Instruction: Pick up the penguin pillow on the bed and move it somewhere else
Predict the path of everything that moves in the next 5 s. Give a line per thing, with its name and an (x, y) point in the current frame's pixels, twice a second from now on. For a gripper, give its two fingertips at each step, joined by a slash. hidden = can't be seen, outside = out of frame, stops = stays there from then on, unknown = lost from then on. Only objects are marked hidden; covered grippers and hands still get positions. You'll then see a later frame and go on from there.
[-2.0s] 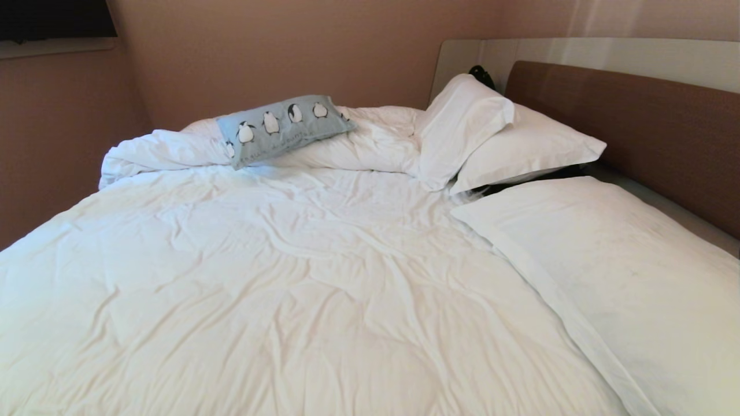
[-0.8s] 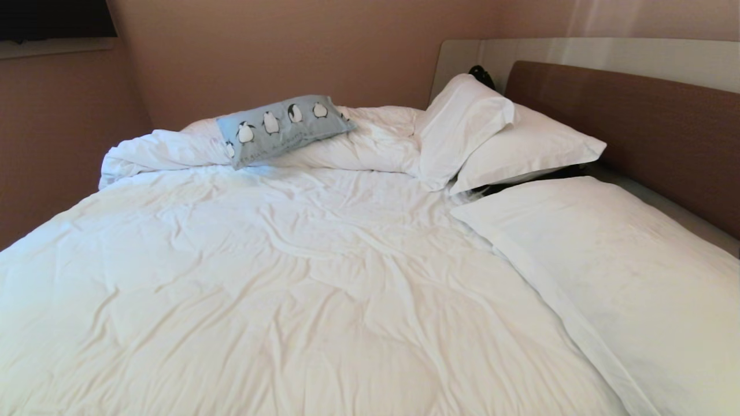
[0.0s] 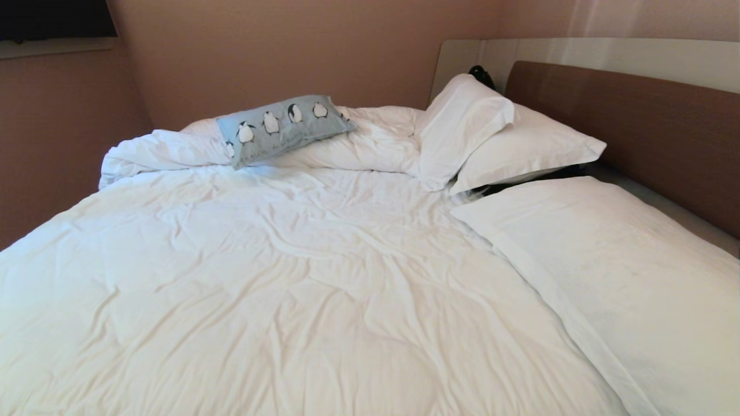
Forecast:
robot's right gripper: outside outside (738, 175)/(739, 175) (718, 168)/(719, 168) (717, 184)/(717, 184) (718, 192)/(719, 192) (714, 199)/(715, 199) (699, 204)/(700, 204) (697, 204)/(700, 204) (664, 204)/(710, 204) (634, 219)/(690, 224)

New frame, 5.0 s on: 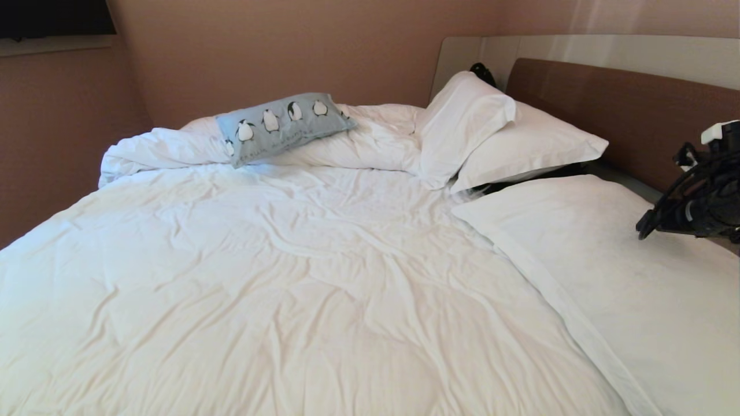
robot's right gripper: (634, 219)/(690, 224) (615, 227)/(666, 236) (605, 232)/(651, 241) (620, 229)/(670, 234) (607, 250)/(654, 255) (576, 270)/(616, 275) (568, 273)/(607, 276) (576, 274)/(618, 272) (580, 281)/(623, 277) (576, 287)/(619, 283) (585, 285)/(612, 282)

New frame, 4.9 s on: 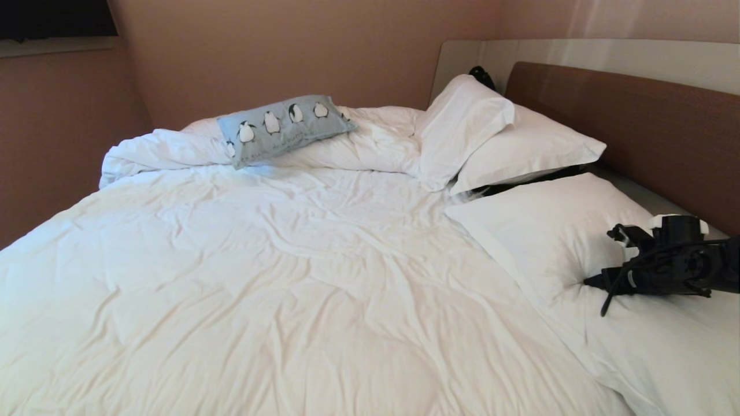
large white pillow: (631, 290) (633, 288) (635, 282) (628, 281) (620, 283) (617, 284) (617, 280) (620, 272) (623, 265) stops
robot's right gripper: (582, 287)/(614, 284) (596, 269)/(609, 268) (606, 237)/(607, 238) (603, 212)/(604, 212) (609, 181)/(609, 181) (595, 185)/(595, 186) (598, 178)/(598, 179) (608, 168)/(608, 169) (625, 156)/(625, 157) (638, 148)/(638, 148) (643, 145)/(643, 145)

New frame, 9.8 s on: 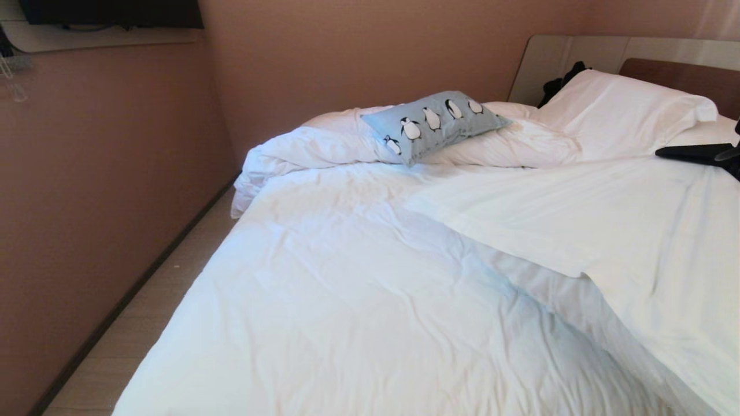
large white pillow: (631, 262) (629, 261) (626, 260) (629, 258) (629, 251) (615, 243) (584, 240) (559, 242) (546, 255) (537, 276) (528, 273)
robot's right gripper: (656, 143)/(656, 143) (657, 142)/(657, 142) (658, 141)/(658, 141) (661, 138)/(661, 138) (671, 128)/(671, 128) (648, 105)/(648, 105) (589, 105)/(589, 106) (572, 91)/(572, 91) (500, 147)/(500, 147) (481, 163)/(481, 163) (464, 152)/(464, 152)

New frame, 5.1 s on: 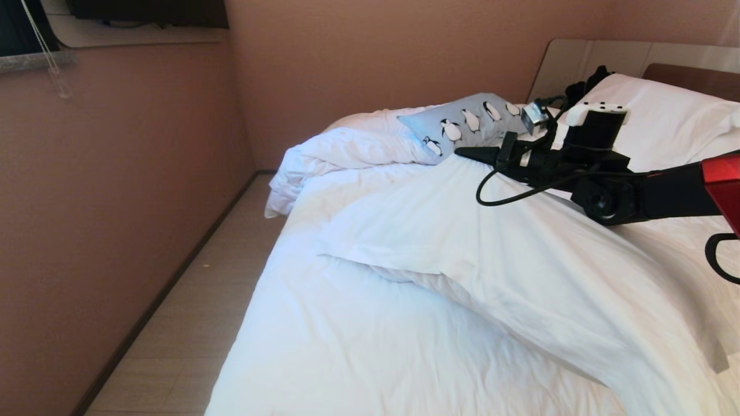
large white pillow: (526, 269) (515, 287) (508, 298) (512, 290) (514, 298) (503, 324) stops
robot's right gripper: (456, 144)/(456, 144) (435, 171)/(435, 171) (458, 203)/(459, 203) (484, 182)/(484, 182) (492, 171)/(492, 171) (493, 151)/(515, 156) (493, 129)/(530, 138) (531, 116)/(555, 123) (631, 131)/(631, 131) outside outside

